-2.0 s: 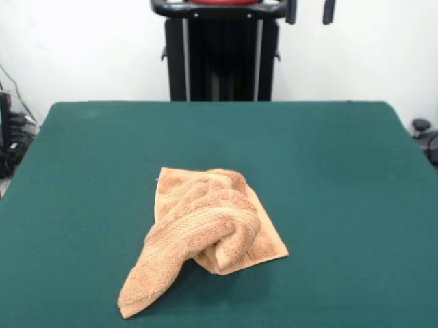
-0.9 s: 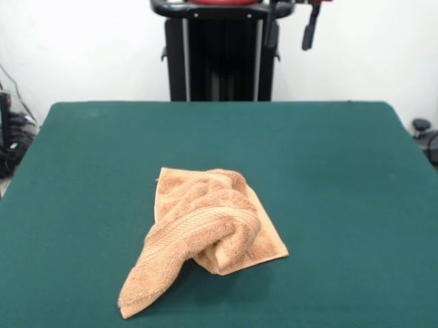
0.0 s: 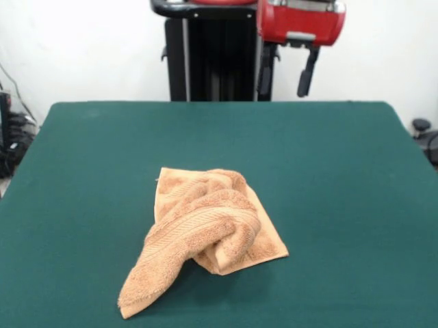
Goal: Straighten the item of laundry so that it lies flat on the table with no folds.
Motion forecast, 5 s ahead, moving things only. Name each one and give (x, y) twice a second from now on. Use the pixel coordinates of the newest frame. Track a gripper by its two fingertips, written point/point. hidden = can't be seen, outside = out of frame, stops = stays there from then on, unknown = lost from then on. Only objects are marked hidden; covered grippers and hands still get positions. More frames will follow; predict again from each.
gripper: (301, 97)/(272, 95) (299, 126)/(267, 123) (281, 143)/(247, 140) (246, 159)/(210, 155) (233, 180)/(197, 175) (256, 214)/(219, 211) (287, 256)/(252, 262) (312, 266)/(284, 282) (340, 265)/(313, 281) (344, 240)/(316, 256) (349, 227)/(321, 244)

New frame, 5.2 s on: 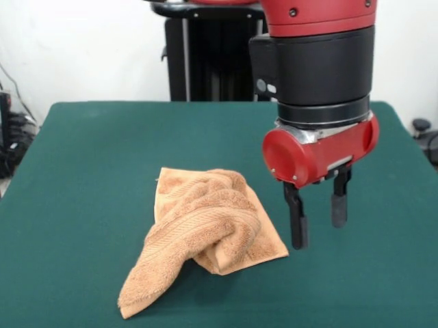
gripper: (344, 228)/(316, 244) (301, 228)/(270, 242) (271, 224)/(239, 236) (259, 223)/(226, 235) (246, 222)/(213, 233) (239, 221)/(207, 232) (246, 219)/(216, 230) (260, 217)/(231, 228) (261, 215)/(233, 226) (258, 219)/(231, 230) (250, 225)/(223, 237)

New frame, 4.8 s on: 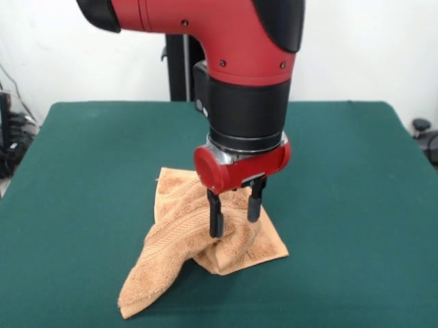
orange towel: (201, 235) (200, 235) (198, 235) (198, 234) (198, 234) (198, 234) (198, 234) (195, 234) (188, 231) stops
gripper: (255, 222)/(229, 233) (249, 229)/(222, 240) (243, 229)/(216, 240) (242, 229)/(215, 240) (242, 230)/(216, 241) (243, 230)/(216, 241) (241, 229)/(215, 239) (236, 228)/(209, 239) (209, 227)/(180, 237) (158, 223)/(128, 230) (133, 219)/(101, 225)

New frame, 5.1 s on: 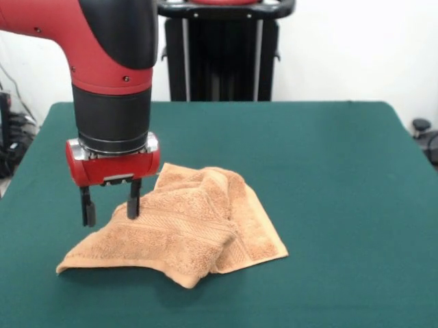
gripper: (132, 219)/(101, 225) (149, 221)/(118, 227) (169, 222)/(140, 229) (171, 219)/(142, 226) (172, 216)/(143, 223) (173, 219)/(144, 226) (182, 237)/(152, 244) (188, 218)/(159, 226) (191, 150)/(160, 156) (190, 103)/(157, 105) (199, 125)/(168, 128)

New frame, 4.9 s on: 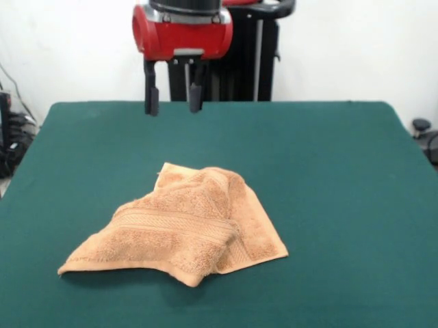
gripper: (195, 113)/(164, 115) (202, 135)/(173, 137) (213, 137)/(187, 141) (216, 137)/(189, 141) (216, 138)/(190, 142) (219, 148)/(193, 152) (223, 171)/(199, 175) (225, 178)/(202, 183) (225, 178)/(201, 183) (221, 188)/(197, 193) (214, 219)/(191, 223)

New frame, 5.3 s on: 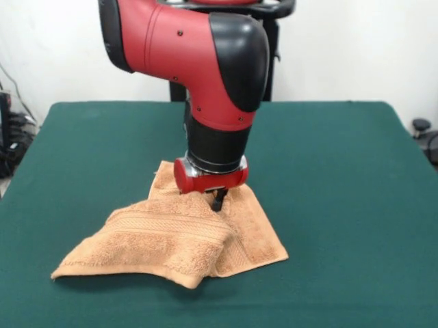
orange towel: (183, 232) (183, 232) (183, 232) (183, 232) (189, 240) (197, 250) (208, 262) (210, 264) (216, 255) (224, 240) (227, 233)
gripper: (214, 219)/(191, 224) (214, 219)/(191, 223) (214, 219)/(191, 223) (215, 219)/(191, 223) (218, 220)/(194, 224) (236, 238)/(211, 241) (252, 249)/(226, 251) (254, 249)/(228, 250) (258, 227)/(233, 228) (260, 206)/(236, 207) (266, 202)/(243, 204)

